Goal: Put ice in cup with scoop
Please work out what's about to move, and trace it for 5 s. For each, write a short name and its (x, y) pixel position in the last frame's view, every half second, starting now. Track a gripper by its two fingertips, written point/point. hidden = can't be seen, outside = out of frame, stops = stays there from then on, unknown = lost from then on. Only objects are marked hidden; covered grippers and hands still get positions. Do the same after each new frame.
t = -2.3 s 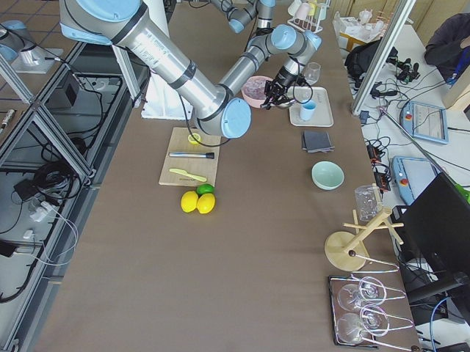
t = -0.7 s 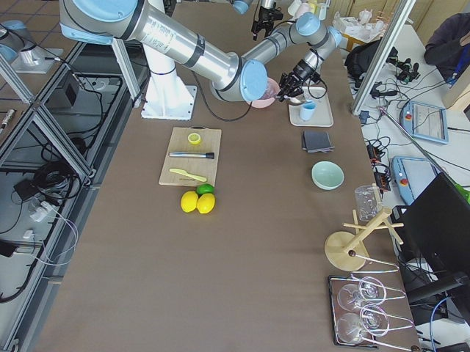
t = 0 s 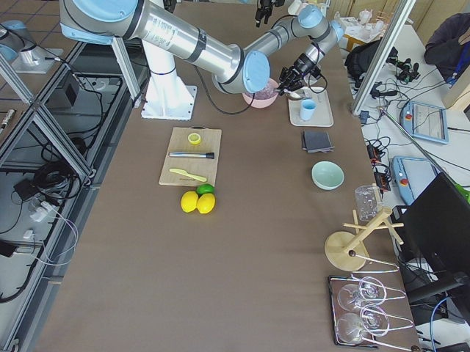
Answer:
metal scoop: (292, 95) (292, 95) (291, 95) (291, 104) (292, 114) (289, 122) (285, 129) (280, 136) (270, 142) (260, 147) (253, 151)
robot's left gripper: (264, 22)/(258, 25) (262, 8)/(258, 12) outside/(259, 5) outside/(258, 1) outside outside stops
robot's right gripper: (276, 92)/(278, 95) (275, 92)/(277, 95) (275, 92)/(277, 95) (276, 97)/(279, 100) (270, 115)/(274, 117) (268, 130)/(271, 134) (260, 134)/(262, 138) (253, 137)/(253, 140) (243, 148)/(243, 152) (232, 151)/(232, 154) (229, 149)/(228, 153)

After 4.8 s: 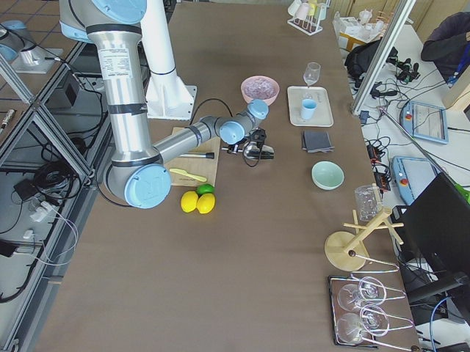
robot's right gripper: (229, 149)/(229, 152) (228, 150)/(228, 153) (228, 150)/(228, 154) (230, 144)/(228, 158) (237, 144)/(234, 160) (250, 151)/(249, 168) (257, 174)/(259, 194) (251, 208)/(254, 231) (246, 226)/(246, 252) (257, 238)/(258, 265) (259, 239)/(260, 267)

